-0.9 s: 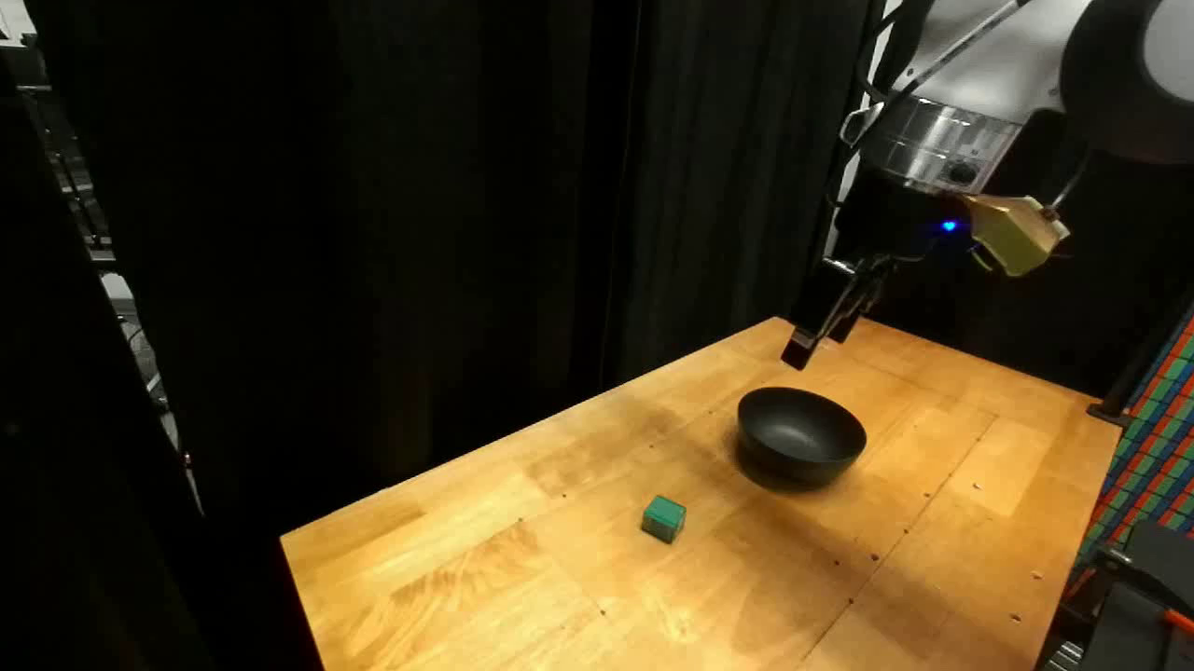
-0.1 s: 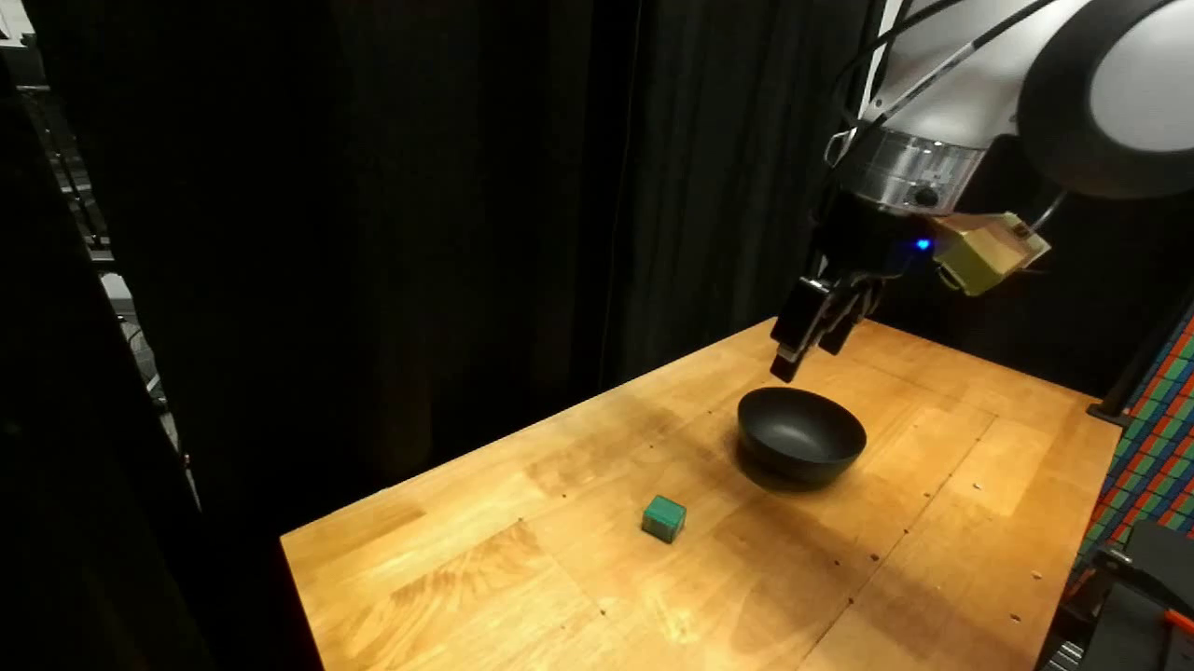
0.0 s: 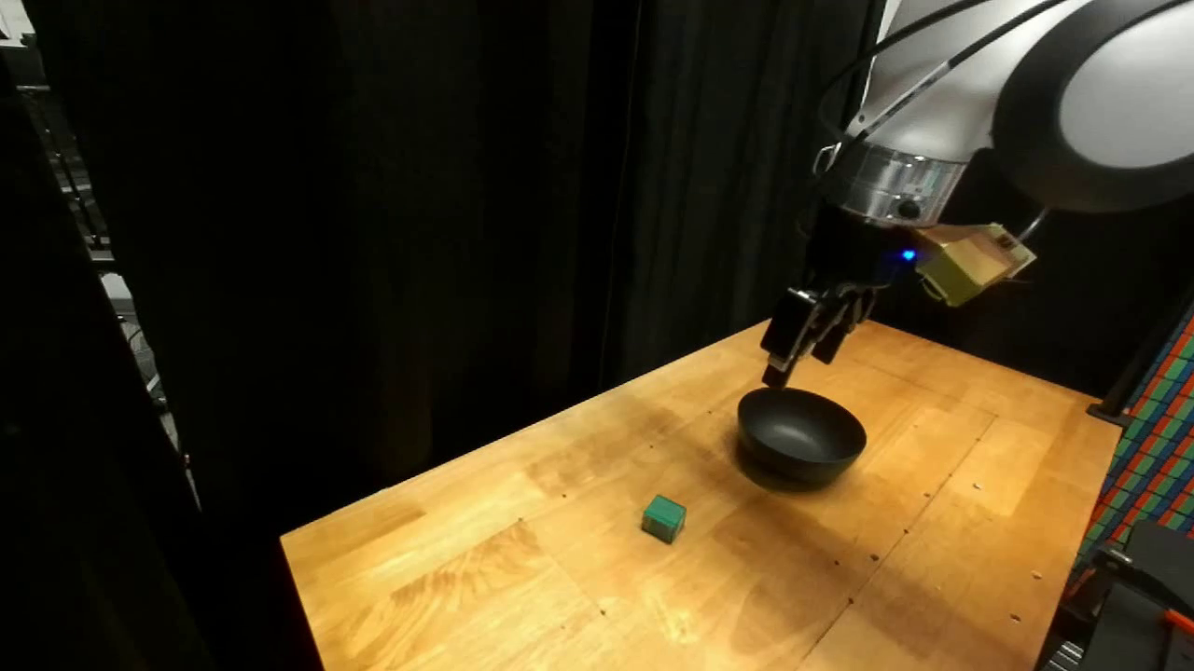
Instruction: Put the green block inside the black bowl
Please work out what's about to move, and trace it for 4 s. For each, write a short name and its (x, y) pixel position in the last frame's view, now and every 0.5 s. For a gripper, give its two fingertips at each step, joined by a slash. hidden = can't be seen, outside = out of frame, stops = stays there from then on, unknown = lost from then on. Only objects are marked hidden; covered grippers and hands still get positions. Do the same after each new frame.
green block: (664, 518) (664, 518) (664, 518) (664, 518) (664, 518) (672, 488) (717, 403) (791, 394) (789, 447)
gripper: (819, 358)/(775, 384) (747, 426)/(700, 453) (707, 483)/(666, 518) (694, 504)/(658, 541) (684, 512)/(661, 542) (674, 503)/(660, 523) (729, 393)/(714, 413) (808, 375)/(788, 396) (826, 341)/(777, 375)

